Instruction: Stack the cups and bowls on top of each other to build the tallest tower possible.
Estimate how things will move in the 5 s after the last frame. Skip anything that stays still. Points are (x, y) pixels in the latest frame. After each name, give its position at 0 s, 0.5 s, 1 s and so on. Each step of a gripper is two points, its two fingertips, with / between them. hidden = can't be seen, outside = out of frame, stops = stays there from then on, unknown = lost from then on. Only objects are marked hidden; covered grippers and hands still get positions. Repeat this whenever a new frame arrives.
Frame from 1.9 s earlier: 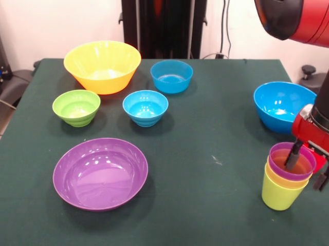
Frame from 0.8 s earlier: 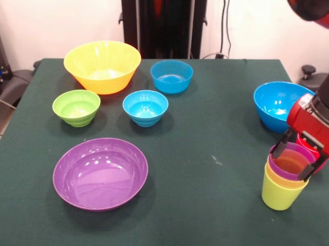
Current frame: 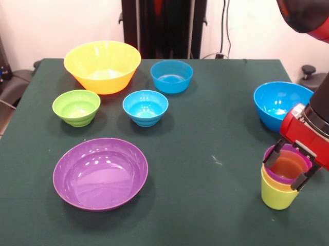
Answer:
stack of green, orange and purple cups: (284, 176) (284, 176) (282, 175) (281, 174) (281, 174) (281, 174) (281, 174) (276, 173) (271, 171) (254, 169) (250, 167)
gripper: (290, 186)/(270, 169) (293, 191)/(272, 173) (296, 191)/(275, 173) (311, 190)/(289, 173) (326, 186)/(302, 169) (328, 178)/(304, 162) (309, 184)/(287, 168) (287, 193)/(268, 177) (282, 195)/(264, 179) (281, 195)/(263, 178) (260, 186)/(260, 186)

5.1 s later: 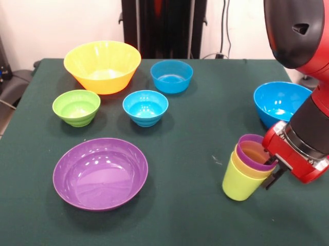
stack of green, orange and purple cups: (249, 167) (244, 162) (218, 141) (196, 127) (193, 122) (208, 121) (211, 123) (208, 126) (202, 128) stops
gripper: (260, 186)/(260, 186) (257, 183)/(257, 182) (230, 164)/(230, 163) (205, 145)/(205, 145) (200, 139)/(200, 139) (216, 138)/(216, 138) (222, 138)/(222, 138) (220, 142)/(219, 142) (213, 143)/(213, 143) stops

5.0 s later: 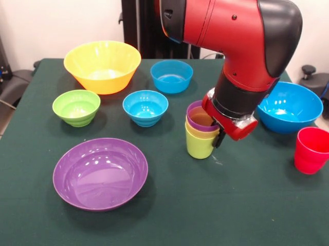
gripper: (212, 145)/(212, 145) (215, 146)/(212, 143) (223, 150)/(210, 137) (224, 149)/(211, 136) (233, 143)/(218, 129) (241, 133)/(224, 119) (247, 129)/(229, 116) (266, 136)/(248, 123) (291, 142)/(271, 130) (310, 137)/(289, 126) outside/(307, 109)

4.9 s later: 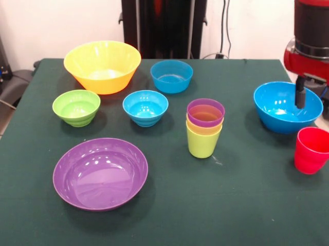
gripper: (327, 122)/(303, 112) (328, 121)/(303, 111) (316, 126)/(292, 117) (298, 135)/(277, 125) (293, 141)/(273, 132) (294, 142)/(275, 133) (300, 138)/(281, 129) (314, 130)/(293, 122) (328, 120)/(304, 113) outside/(309, 111) (328, 122)/(305, 114)

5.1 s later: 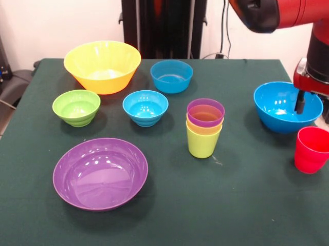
red cup: (313, 150) (313, 150) (313, 150) (309, 148) (300, 144) (293, 143) (289, 143) (291, 144) (296, 145) (304, 147) (312, 148)
gripper: (327, 123)/(304, 116) (322, 130)/(300, 122) (315, 133)/(294, 125) (295, 139)/(277, 131) (286, 144)/(269, 136) (286, 145)/(268, 137) (275, 145)/(263, 139) (270, 143)/(270, 143) (274, 143)/(273, 143) (282, 145)/(282, 145) (297, 141)/(297, 141)

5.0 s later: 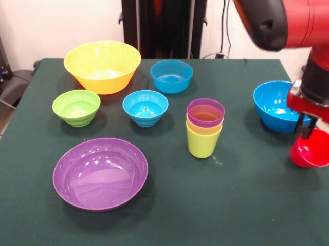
red cup: (313, 148) (317, 175) (315, 186) (312, 189) (308, 191) (303, 193) (296, 195) (285, 197) (270, 197) (254, 197) (246, 196)
gripper: (303, 139)/(303, 139) (327, 118)/(327, 118) outside outside (316, 109)/(316, 109) (261, 134)/(261, 134) (220, 152)/(220, 152) (200, 161)/(200, 161) (208, 163)/(208, 163) (223, 166)/(223, 166) (224, 162)/(224, 162)

